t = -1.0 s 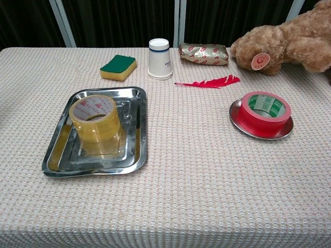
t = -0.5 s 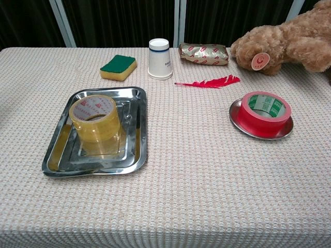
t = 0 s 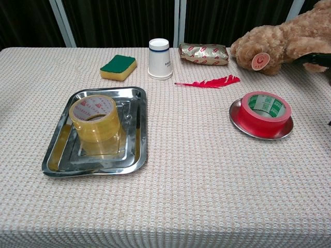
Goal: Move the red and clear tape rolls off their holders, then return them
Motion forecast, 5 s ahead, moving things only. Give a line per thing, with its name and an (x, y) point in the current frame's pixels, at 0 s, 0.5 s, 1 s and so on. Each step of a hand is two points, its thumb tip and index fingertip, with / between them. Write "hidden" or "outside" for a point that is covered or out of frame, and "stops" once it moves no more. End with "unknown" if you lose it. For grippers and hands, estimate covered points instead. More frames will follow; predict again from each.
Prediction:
red tape roll: (264, 114) (264, 114) (264, 111) (249, 102) (202, 120) (192, 138) stops
clear yellowish tape roll: (95, 118) (95, 118) (95, 118) (95, 118) (95, 118) (95, 118) (95, 118) (95, 118) (99, 114) (120, 93) (170, 87)
left robot hand: outside outside outside outside outside outside outside (67, 137)/(104, 83) (84, 136)/(121, 90) (109, 110)/(140, 72) (162, 102)/(187, 69)
right robot hand: (329, 124)/(293, 63) (289, 129)/(251, 78) (277, 130)/(243, 82) (263, 120)/(230, 78) (221, 139)/(178, 94) (231, 141)/(187, 87) (296, 83)/(269, 16) outside outside outside outside

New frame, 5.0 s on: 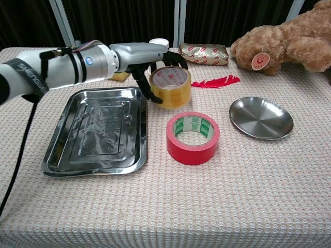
red tape roll: (192, 138) (192, 138) (192, 138) (192, 138) (193, 137) (205, 126) (249, 103) (265, 112) stops
clear yellowish tape roll: (170, 87) (184, 89) stops
left robot hand: (162, 102)/(187, 69) (175, 99)/(201, 61) (51, 104)/(71, 55) outside outside outside outside outside (51, 99)/(75, 43) (155, 95)/(189, 51) (177, 102)/(210, 67)
right robot hand: outside outside (330, 98)/(302, 35) (267, 131)/(223, 72) (210, 151)/(163, 102) (220, 142)/(180, 101) (262, 120)/(229, 74) (278, 127)/(245, 73) outside outside outside

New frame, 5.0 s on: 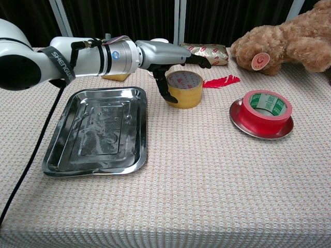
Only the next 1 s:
clear yellowish tape roll: (184, 89) (182, 90) (157, 70)
left robot hand: (177, 102)/(210, 67) (174, 103)/(203, 79) (150, 86)/(181, 54)

